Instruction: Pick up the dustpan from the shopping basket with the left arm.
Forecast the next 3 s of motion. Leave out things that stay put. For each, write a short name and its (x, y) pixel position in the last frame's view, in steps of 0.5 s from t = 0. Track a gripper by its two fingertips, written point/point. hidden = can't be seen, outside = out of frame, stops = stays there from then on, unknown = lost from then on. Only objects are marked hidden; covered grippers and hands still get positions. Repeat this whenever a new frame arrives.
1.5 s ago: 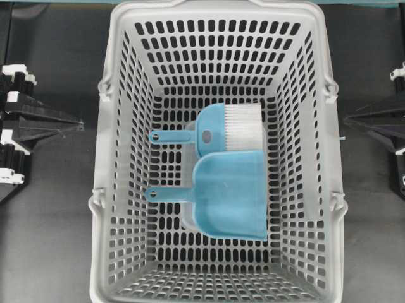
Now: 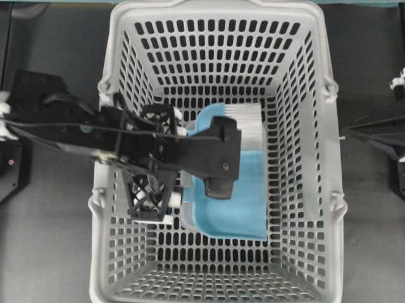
blue plastic dustpan: (219, 195) (219, 195) (222, 195) (229, 191) (234, 180) stops
robot's left gripper: (181, 163)/(177, 194) (180, 176)/(175, 221) (180, 190)/(179, 208) (182, 178)/(181, 199) (182, 169)/(181, 192) stops

